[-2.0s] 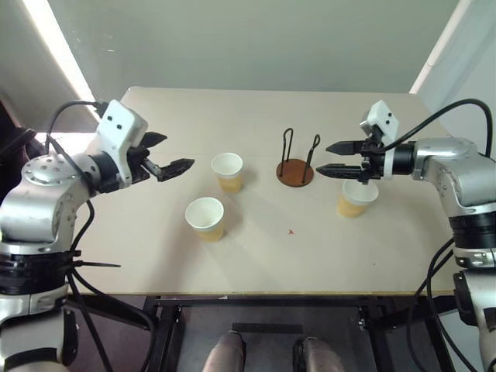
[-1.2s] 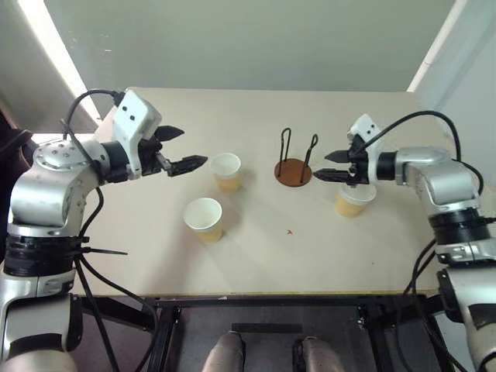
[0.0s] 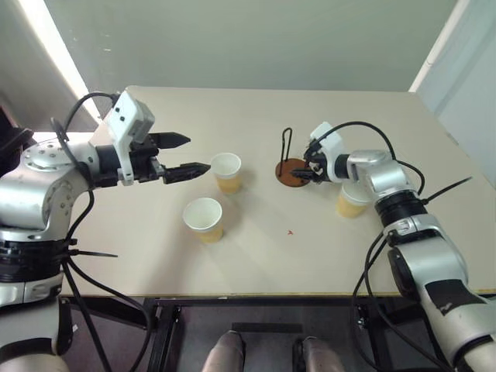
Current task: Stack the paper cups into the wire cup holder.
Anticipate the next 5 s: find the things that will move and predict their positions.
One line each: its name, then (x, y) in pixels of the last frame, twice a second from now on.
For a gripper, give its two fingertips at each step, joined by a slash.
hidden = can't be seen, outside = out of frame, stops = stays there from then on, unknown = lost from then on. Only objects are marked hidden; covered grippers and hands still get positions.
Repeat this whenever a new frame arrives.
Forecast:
wire cup holder with wooden base: (296, 162) (301, 164) (298, 189) (297, 203) (298, 209) stops
left gripper: (191, 139)/(211, 167) (192, 143)/(212, 170) (204, 162)/(215, 194) (208, 170)/(216, 204) (208, 169)/(216, 203) (209, 168)/(217, 203) (195, 147)/(208, 184) (200, 143)/(208, 175) (209, 154)/(215, 185) (217, 157)/(221, 188) (222, 170)/(224, 187)
right gripper: (304, 157)/(291, 172) (307, 161)/(304, 165) (306, 186)/(304, 189) (307, 200)/(305, 207) (311, 207)/(309, 221) (322, 211)/(320, 241) (335, 184)/(334, 218) (319, 156)/(319, 191) (319, 153)/(317, 188) stops

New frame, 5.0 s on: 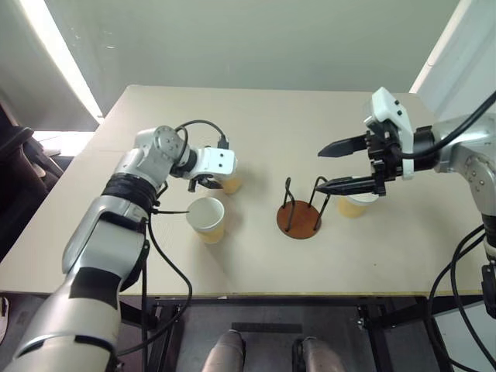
wire cup holder with wooden base: (298, 211) (303, 211) (306, 212) (306, 212) (308, 213) (311, 214) (311, 214) (311, 214) (307, 213) (303, 213) (301, 212)
yellow and white paper cup: (227, 173) (239, 159) (260, 112) (294, 143) (300, 153) (307, 163) (309, 173) (313, 210) (310, 209) (307, 208) (305, 208)
yellow and white paper cup: (356, 198) (360, 198) (363, 197) (363, 197) (365, 198) (368, 198) (368, 198) (368, 198) (364, 197) (359, 196) (356, 189)
yellow and white paper cup: (205, 219) (208, 220) (211, 221) (211, 221) (212, 223) (214, 226) (214, 226) (214, 226) (211, 226) (207, 227) (205, 227)
left gripper: (222, 170)/(224, 187) (237, 167)/(238, 173) (258, 129)/(260, 134) (290, 158)/(290, 164) (295, 167)/(295, 172) (301, 175)/(300, 181) (303, 184)/(301, 190) (322, 160)/(298, 195) (298, 147)/(284, 186) (266, 143)/(260, 184) (248, 141)/(245, 183)
right gripper: (318, 154)/(315, 188) (319, 156)/(317, 190) (333, 176)/(331, 212) (359, 165)/(350, 201) (363, 165)/(353, 200) (368, 166)/(355, 200) (369, 167)/(356, 202) (370, 163)/(357, 198) (362, 178)/(355, 205) (357, 190)/(356, 207) (356, 193)/(354, 201)

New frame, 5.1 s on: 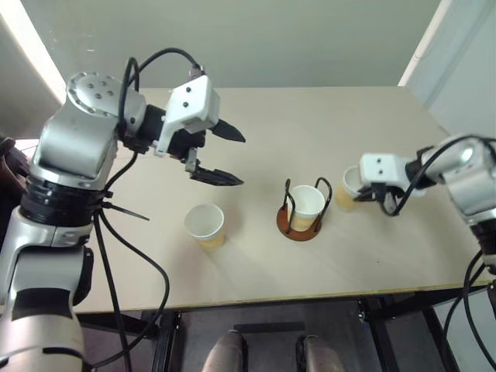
yellow and white paper cup: (355, 188) (318, 143) (312, 159) (316, 174) (311, 188) (303, 202) (301, 201) stops
left gripper: (246, 141)/(243, 183) (243, 142)/(241, 184) (242, 146)/(239, 187) (244, 146)/(241, 187) (245, 146)/(242, 187) (236, 161)/(229, 203) (213, 192)/(200, 236) (193, 208)/(183, 253) (187, 215)/(178, 258) (191, 220)/(181, 262) (196, 232)/(193, 248)
right gripper: (357, 193)/(353, 199) (326, 153)/(321, 162) (319, 167)/(315, 176) (324, 182)/(321, 191) (310, 181)/(314, 199) (292, 156)/(301, 188) (296, 128)/(299, 162) (297, 125)/(302, 158) (296, 126)/(301, 159) (296, 126)/(301, 159) (299, 132)/(305, 164)

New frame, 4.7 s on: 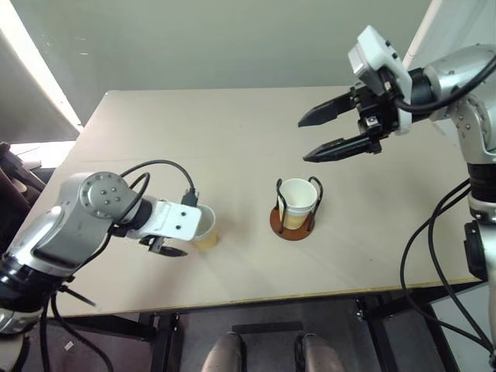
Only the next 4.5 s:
wire cup holder with wooden base: (295, 212) (295, 212) (295, 212) (299, 212) (302, 213) stops
yellow and white paper cup: (297, 206) (297, 206) (297, 206) (301, 207) (304, 207) stops
yellow and white paper cup: (298, 201) (298, 201) (298, 201) (301, 202) (305, 202) stops
yellow and white paper cup: (199, 228) (199, 229) (213, 169) (275, 144) (291, 153) (307, 162) (314, 170) (308, 179) (309, 188) (310, 197)
left gripper: (195, 222)/(188, 254) (197, 238)/(196, 243) (209, 180)/(208, 185) (270, 152)/(270, 158) (285, 160)/(284, 166) (300, 168)/(298, 174) (306, 176)/(305, 182) (295, 176)/(295, 184) (268, 152)/(280, 167) (242, 128)/(265, 150)
right gripper: (298, 125)/(303, 159) (301, 136)/(306, 168) (308, 163)/(319, 198) (328, 156)/(334, 188) (345, 153)/(347, 185) (362, 150)/(360, 181) (373, 148)/(368, 179) (372, 147)/(366, 176) (369, 143)/(356, 163) (366, 140)/(347, 150)

